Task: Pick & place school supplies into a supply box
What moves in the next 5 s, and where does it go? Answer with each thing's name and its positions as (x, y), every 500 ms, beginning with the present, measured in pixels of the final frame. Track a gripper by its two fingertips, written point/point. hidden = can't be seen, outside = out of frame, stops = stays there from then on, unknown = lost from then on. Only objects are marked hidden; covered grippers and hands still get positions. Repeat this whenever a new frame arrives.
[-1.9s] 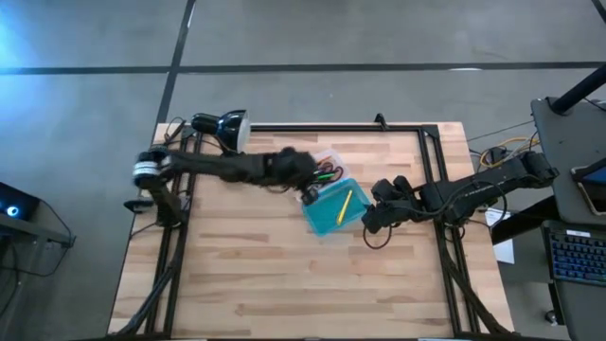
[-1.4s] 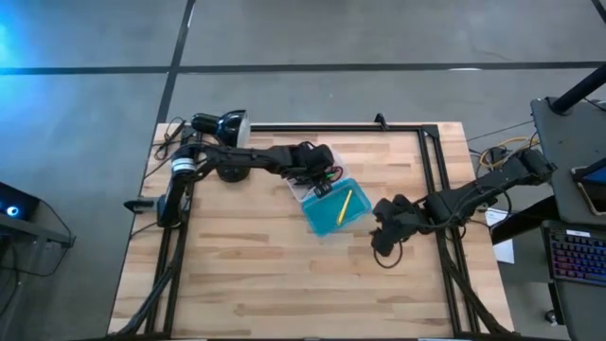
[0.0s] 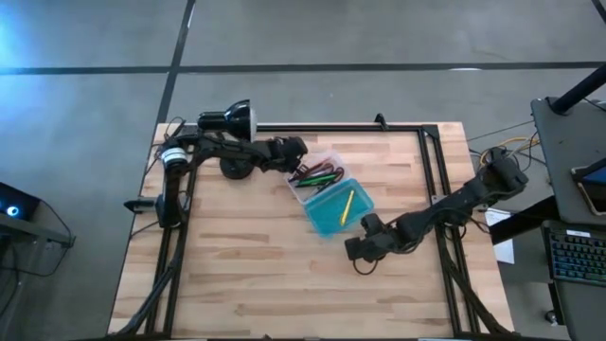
supply box with teal lid: (329, 194) (344, 203) (344, 204) (343, 204) (343, 205) (343, 205) (341, 205) (337, 200) (334, 197) stops
yellow pen: (347, 207) (365, 209) (365, 209) (362, 210) (361, 211) (361, 211) (358, 213) (347, 204) hidden hidden hidden
purple-handled scissors: (314, 171) (321, 188) stops
robot's left gripper: (291, 159)/(294, 161) (296, 189)/(299, 192) (315, 180)/(317, 184) (317, 191)/(320, 194) (318, 193)/(321, 196) (316, 193)/(319, 197) (316, 193)/(318, 197) (316, 194)/(319, 197) (319, 184)/(321, 188) (294, 167)/(298, 170) (299, 175)/(303, 176)
robot's right gripper: (352, 249)/(362, 246) (364, 245)/(375, 242) (377, 243)/(388, 244) (375, 233)/(385, 235) (374, 236)/(381, 232) (374, 231)/(376, 230) (368, 228)/(369, 227) (357, 220)/(358, 219) (351, 207)/(353, 205) (351, 207)/(352, 205) (345, 200)/(346, 198)

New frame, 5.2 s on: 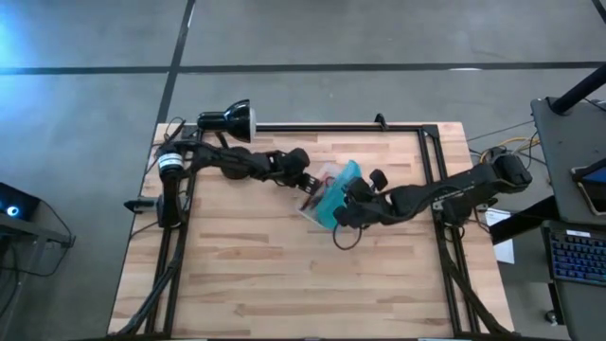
supply box with teal lid: (329, 195) (339, 204) (342, 206) (342, 206) (342, 206) (342, 206) (343, 207) (344, 208) (347, 211) (347, 210) (336, 215)
robot's left gripper: (306, 180)/(310, 182) (316, 206)/(319, 208) (317, 197)/(320, 199) (315, 205)/(318, 206) (316, 201)/(319, 203) (318, 203)/(321, 204) (315, 204)/(318, 207) (316, 215)/(319, 218) (316, 232)/(319, 234) (312, 217)/(315, 219) (294, 211)/(298, 214)
robot's right gripper: (343, 189)/(345, 188) (347, 196)/(349, 195) (344, 201)/(345, 200) (343, 207)/(345, 206) (344, 207)/(345, 206) (344, 207)/(345, 206) (344, 207)/(345, 206) (358, 192)/(360, 190) (345, 203)/(347, 201) (374, 195)/(375, 194) (352, 198)/(354, 197)

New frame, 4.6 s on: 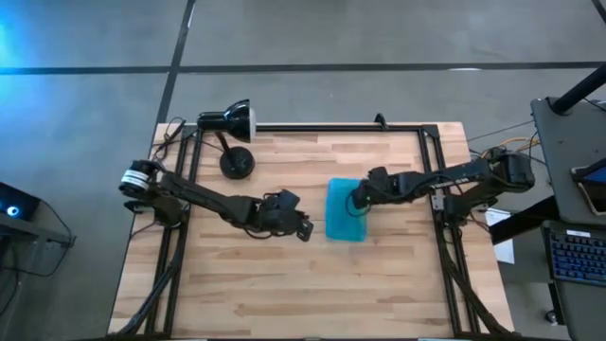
supply box with teal lid: (347, 209) (333, 216) (329, 216) (325, 217) stops
robot's left gripper: (306, 214)/(309, 216) (292, 211)/(296, 214) (289, 210)/(293, 212) (286, 208)/(287, 211) (255, 189)/(254, 192) (241, 206)/(238, 210) (242, 214)/(240, 217) (238, 210)/(236, 214) stops
robot's right gripper: (370, 193)/(372, 193) (359, 203)/(361, 203) (347, 222)/(349, 220) (365, 199)/(366, 198) (393, 172)/(393, 171) (389, 190)/(389, 188) (394, 189)/(394, 188) (389, 190)/(389, 189) (384, 188)/(384, 187) stops

